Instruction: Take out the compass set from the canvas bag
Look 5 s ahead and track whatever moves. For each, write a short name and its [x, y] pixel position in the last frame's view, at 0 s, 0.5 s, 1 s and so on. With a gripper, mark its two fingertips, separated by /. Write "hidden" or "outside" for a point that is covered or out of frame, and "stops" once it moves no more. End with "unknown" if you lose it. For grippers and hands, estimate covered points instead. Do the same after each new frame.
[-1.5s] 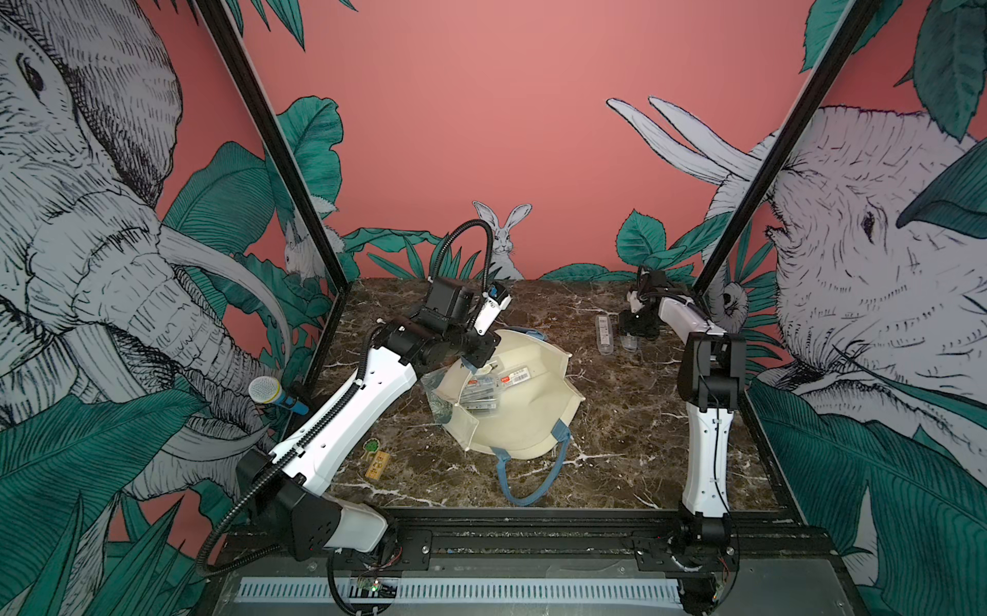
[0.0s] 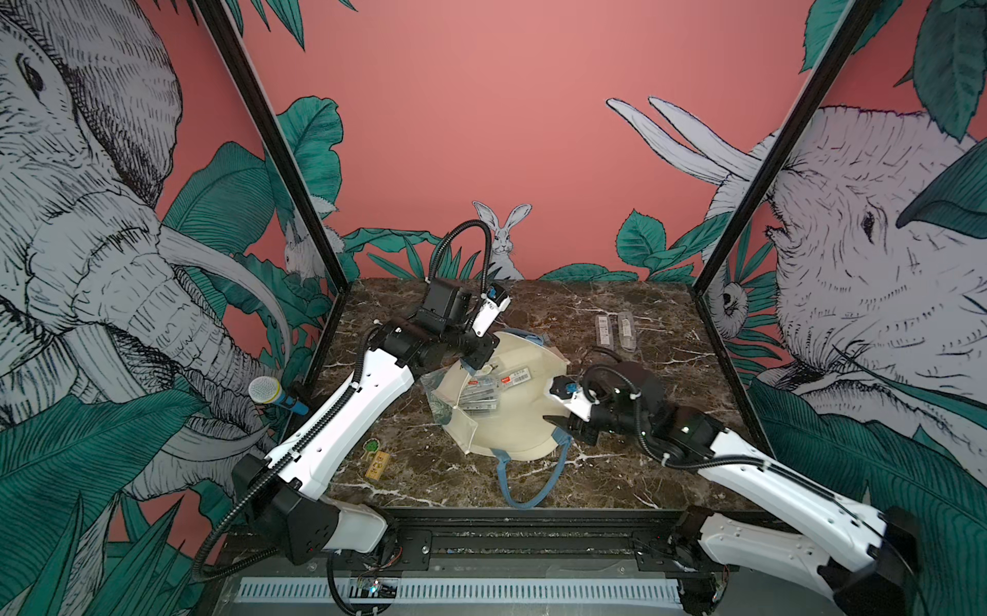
clear compass case: [480, 394] [482, 396] [483, 398] hidden hidden [493, 402] stops
compass case with red label: [481, 385] [483, 387] [485, 389] hidden hidden hidden hidden hidden hidden [500, 391] [501, 391]
right gripper: [544, 417]/[551, 396] [521, 410]/[527, 391] [497, 402]/[503, 387] [484, 396]/[491, 383] [478, 391]/[486, 379] [487, 414]/[493, 402] [492, 399]/[500, 390] [493, 394]/[501, 385] [490, 397]/[498, 387] [497, 401]/[505, 390] [503, 402]/[510, 391]

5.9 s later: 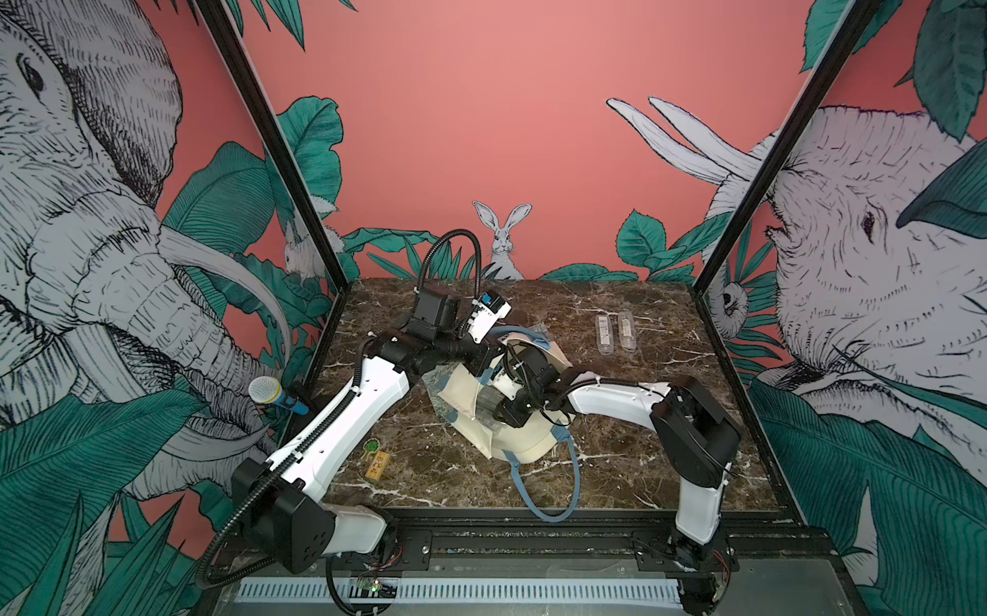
clear compass case: [493, 408] [493, 409] [493, 411] [493, 411] [499, 410] [508, 410] [541, 377] [573, 341] [586, 328] stops
right gripper: [493, 414]/[501, 403] [490, 420]/[500, 407] [490, 436]/[503, 417] [492, 428]/[503, 414] [503, 425]/[512, 414] [521, 427]/[529, 417] [549, 395]/[557, 388] [576, 359]/[584, 355] [584, 344]/[594, 341] stops

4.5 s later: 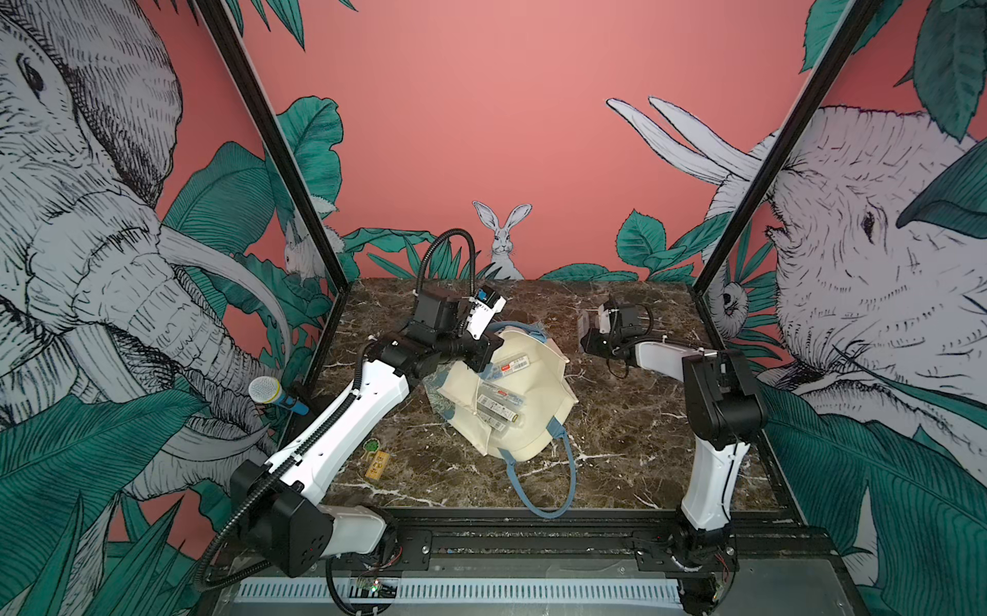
clear compass case: [492, 417] [492, 417] [492, 417] [492, 417] [492, 416] [492, 416] [491, 415] [490, 414] [493, 413] [517, 411] [566, 381]
right gripper: [581, 342]/[592, 340] [582, 344]/[595, 342] [579, 358]/[591, 353] [526, 434]/[537, 416] [498, 424]/[509, 409] [480, 417]/[490, 405] [482, 420]/[491, 408] [488, 427]/[497, 415] [498, 426]/[506, 416] [526, 427]/[534, 418] [578, 406]/[588, 399]

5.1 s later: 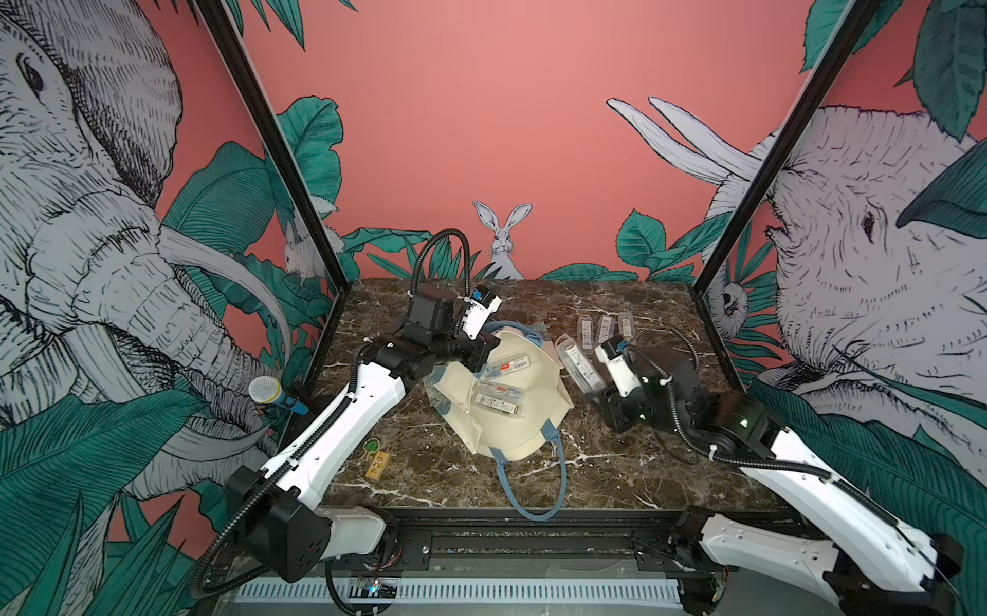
clear compass case: [578, 365] [645, 331] [649, 328] [645, 330] [642, 331] [638, 333] [638, 333] [638, 333] hidden [638, 333] [638, 333]
right gripper: [591, 393]/[601, 387] [640, 348]/[651, 346] [646, 337]/[657, 336] [642, 338]/[653, 336] [637, 338]/[649, 337] [635, 338]/[648, 337] [629, 334]/[643, 331] [608, 345]/[623, 338] [577, 375]/[593, 365] [538, 412]/[550, 396] [505, 428]/[515, 410]

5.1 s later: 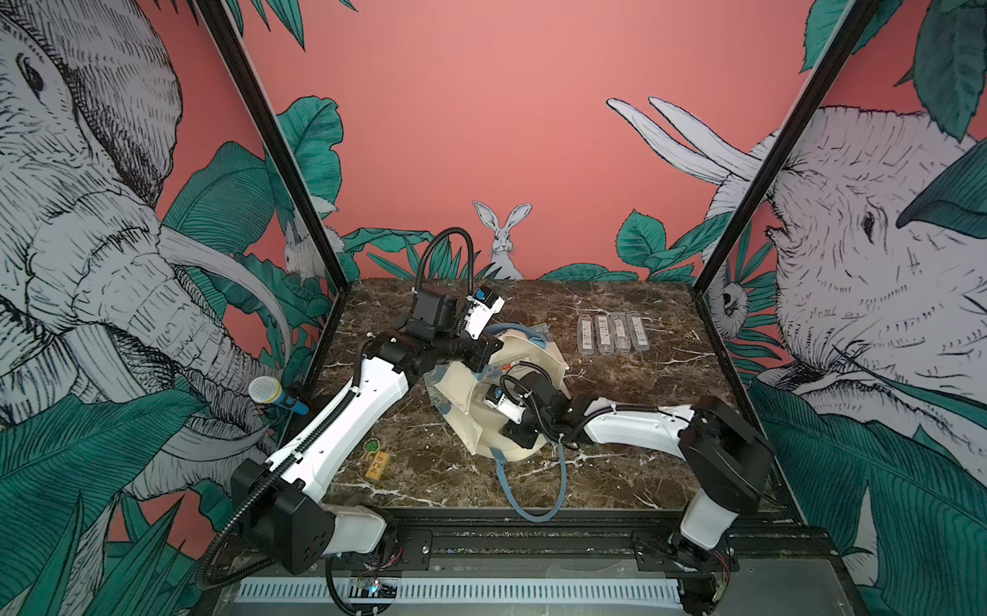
clear compass case: [495, 403] [495, 402] [496, 401] [497, 401] [499, 404] [524, 409] [579, 384] [590, 389] stops
right gripper: [500, 430]/[509, 411] [493, 410]/[503, 396] [495, 411]/[504, 397] [495, 411]/[504, 399] [498, 413]/[506, 402] [526, 418]/[534, 409] [578, 398]/[588, 393] [586, 399]/[596, 397] stops

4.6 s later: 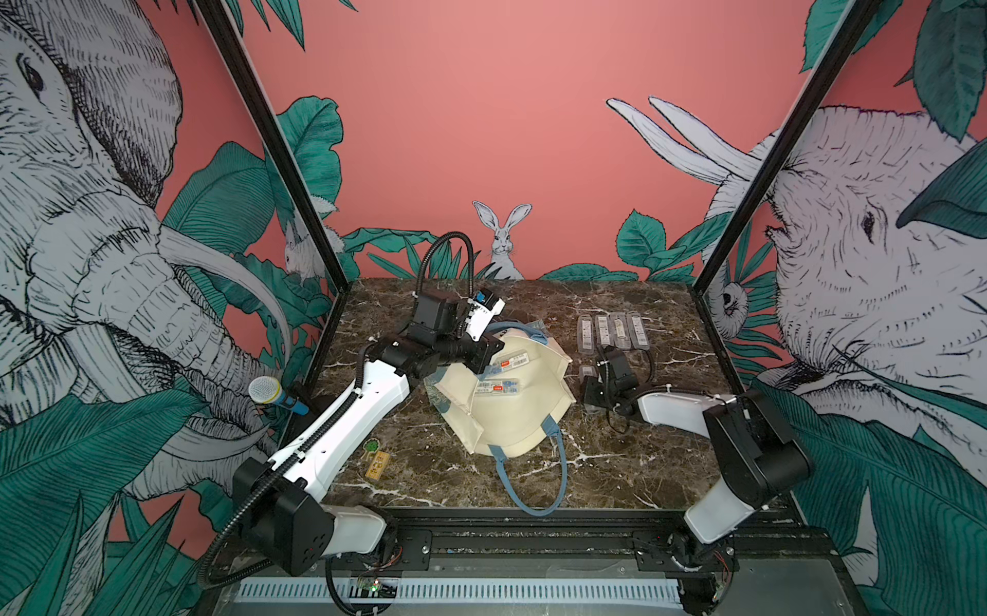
compass case with red label: [497, 387] [497, 387] [497, 387] [497, 387] [497, 387] [497, 388] [498, 391] [498, 393] [507, 395] [529, 399] [582, 359]
right gripper: [583, 393]/[598, 393] [584, 398]/[600, 394] [563, 419]/[578, 407] [511, 435]/[520, 417] [495, 417]/[505, 401] [492, 406]/[501, 393] [495, 404]/[503, 393] [497, 404]/[505, 394] [510, 408]/[518, 399] [534, 417]/[543, 409] [583, 381]/[595, 376]

